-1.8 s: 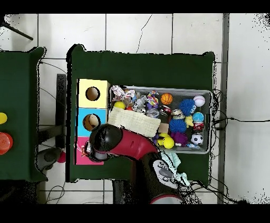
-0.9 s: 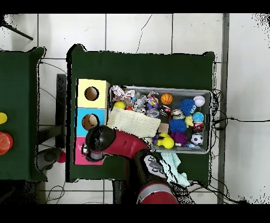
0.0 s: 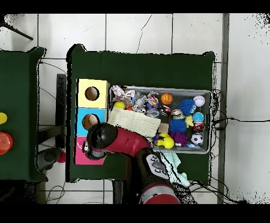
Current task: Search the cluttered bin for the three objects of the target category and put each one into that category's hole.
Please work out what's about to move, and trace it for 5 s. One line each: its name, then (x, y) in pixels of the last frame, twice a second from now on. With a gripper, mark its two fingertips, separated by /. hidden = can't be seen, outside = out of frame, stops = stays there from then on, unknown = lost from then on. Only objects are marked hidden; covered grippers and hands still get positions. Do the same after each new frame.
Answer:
gripper: (94, 151)/(94, 151) (89, 159)/(89, 159) (91, 152)/(91, 152) (118, 133)/(118, 133) (135, 113)/(135, 113) (153, 108)/(153, 108) (178, 104)/(178, 104) (186, 103)/(187, 104) (180, 101)/(189, 101) (179, 103)/(188, 103) (186, 106)/(195, 106)

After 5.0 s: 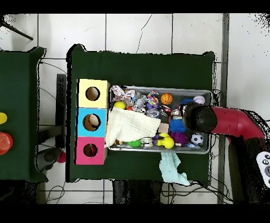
gripper: (187, 106)/(195, 106) (191, 112)/(199, 111) (182, 115)/(190, 115) (176, 117)/(184, 116) (175, 117)/(183, 116) (182, 122)/(190, 122) (186, 127)/(194, 127) (182, 127)/(189, 126) (182, 126)/(189, 125) (184, 127)/(191, 126) (187, 124)/(195, 123)

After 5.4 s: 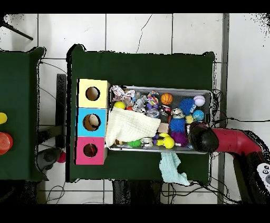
gripper: (190, 124)/(198, 123) (190, 122)/(199, 121) (189, 119)/(197, 118) (185, 120)/(193, 119) (183, 119)/(191, 118) (181, 118)/(188, 117) (181, 119)/(189, 117) (188, 123)/(196, 122) (193, 122)/(193, 122) (193, 122)/(194, 122) (189, 122)/(197, 121)

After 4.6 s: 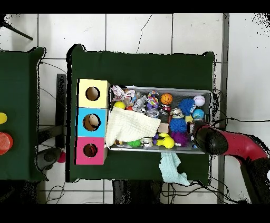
gripper: (193, 122)/(194, 122) (189, 122)/(197, 121) (189, 122)/(197, 121) (193, 121)/(193, 121) (192, 120)/(192, 120) (188, 119)/(196, 119) (188, 119)/(196, 118) (185, 119)/(193, 118) (182, 118)/(185, 117) (182, 117)/(182, 117) (182, 116)/(184, 115)

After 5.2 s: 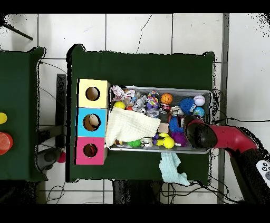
gripper: (180, 115)/(188, 114) (180, 116)/(188, 115) (178, 120)/(186, 118) (180, 119)/(188, 117) (185, 119)/(192, 116) (188, 120)/(195, 118) (186, 123)/(194, 121) (189, 123)/(190, 123) (191, 122)/(191, 122) (192, 124)/(192, 124) (188, 124)/(188, 124)

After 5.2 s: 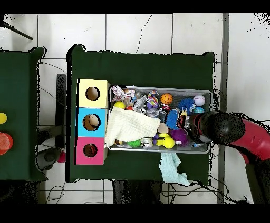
blue spiky ball: (174, 119) (157, 120) (144, 118) (133, 116) (129, 115) (129, 116) (132, 119) (128, 123) (122, 125) (119, 126) (119, 127)
small yellow plush toy: (184, 116) (169, 115) (154, 113) (141, 110) (136, 110) (136, 112) (137, 119) (130, 125) (121, 130) (117, 132) (118, 131)
gripper: (183, 121)/(183, 121) (170, 121)/(170, 121) (154, 118)/(154, 118) (141, 115)/(141, 115) (134, 114)/(135, 114) (136, 115)/(136, 115) (138, 123)/(138, 123) (131, 131)/(131, 131) (119, 134)/(119, 134) (116, 134)/(116, 134) (117, 136)/(117, 136)

